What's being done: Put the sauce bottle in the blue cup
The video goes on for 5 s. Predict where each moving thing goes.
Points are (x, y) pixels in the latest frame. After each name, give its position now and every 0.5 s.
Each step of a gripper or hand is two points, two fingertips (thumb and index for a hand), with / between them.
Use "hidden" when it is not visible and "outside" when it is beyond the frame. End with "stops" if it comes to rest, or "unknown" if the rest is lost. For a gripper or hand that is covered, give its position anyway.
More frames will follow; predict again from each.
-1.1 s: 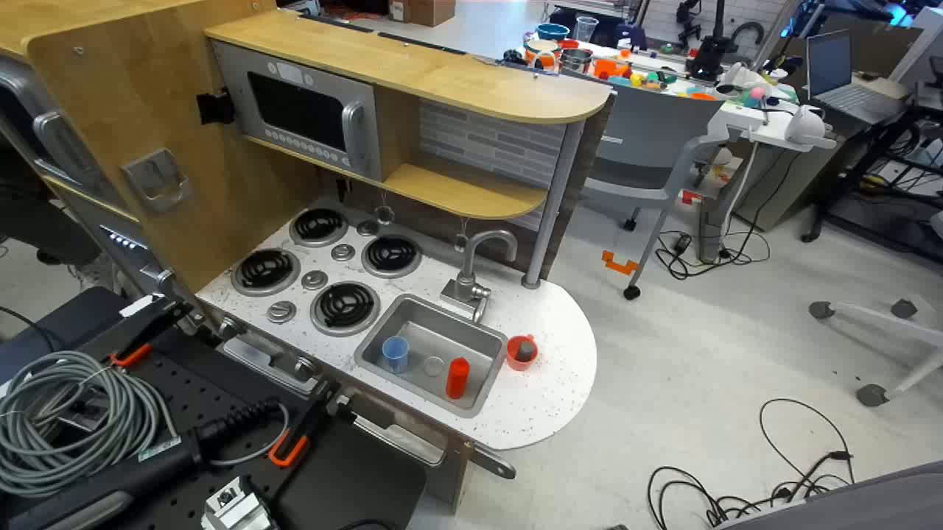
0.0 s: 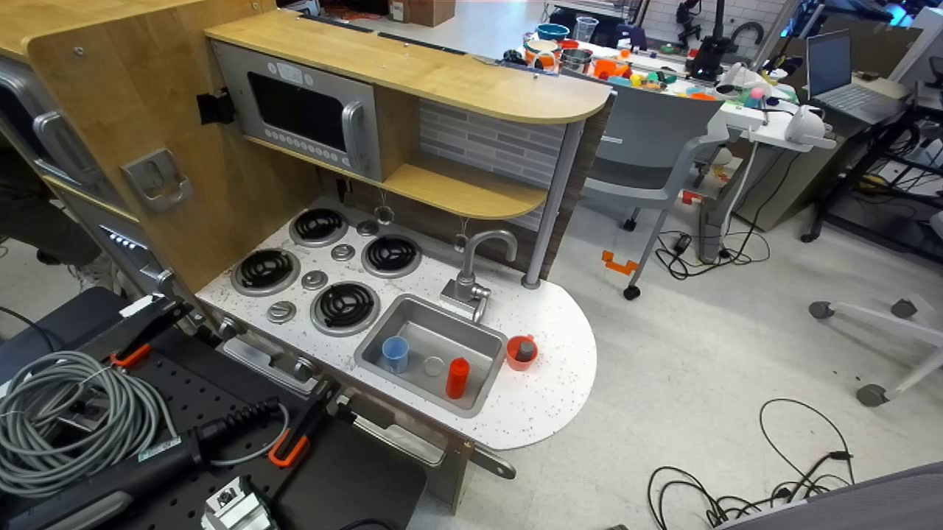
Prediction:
human hand: outside outside outside outside outside outside outside (766, 529)/(729, 527) (731, 513)/(682, 523) (694, 483)/(644, 508) (683, 470)/(641, 495)
gripper: outside outside (278, 199)/(167, 168) (393, 344)/(299, 320) (421, 442)/(343, 422) (465, 475)/(399, 451) (491, 437)/(432, 418) (494, 406)/(440, 390) (490, 388)/(439, 376) (478, 380)/(431, 372) (480, 380)/(435, 373)

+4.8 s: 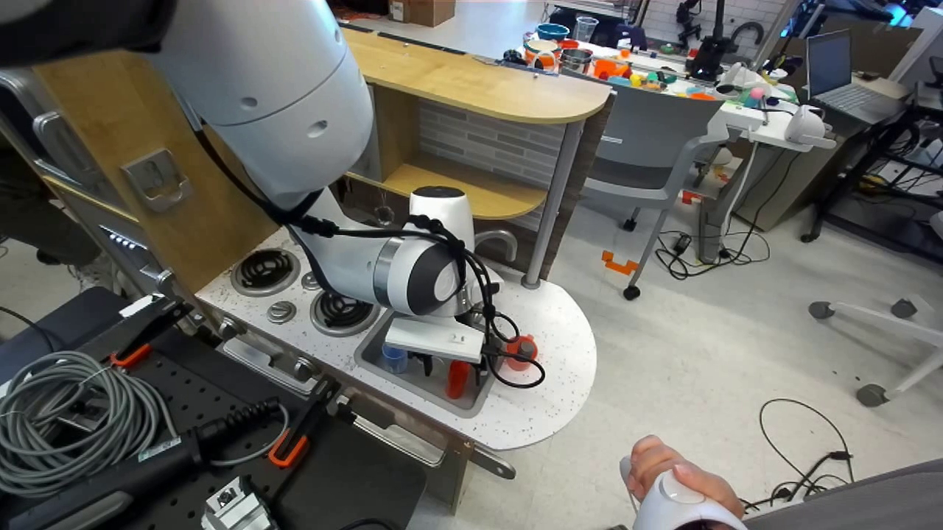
red sauce bottle: (458, 378) (458, 378) (460, 374) (442, 360) (428, 342) (408, 334) (392, 336) (388, 334) (393, 330) hidden hidden
human hand: (676, 470)/(634, 495) (693, 470)/(650, 496) outside outside outside (722, 529)/(663, 529) (635, 516)/(596, 526) (568, 473)/(543, 491) (562, 462)/(539, 490) outside outside
gripper: (478, 380)/(432, 372) (476, 382)/(442, 377) (471, 376)/(452, 373) (448, 370)/(429, 368) (441, 344)/(420, 341) (417, 335)/(396, 334) (404, 337)/(382, 338) (399, 335)/(379, 337) (404, 328)/(384, 332) (407, 342)/(387, 345) (431, 361)/(385, 363)

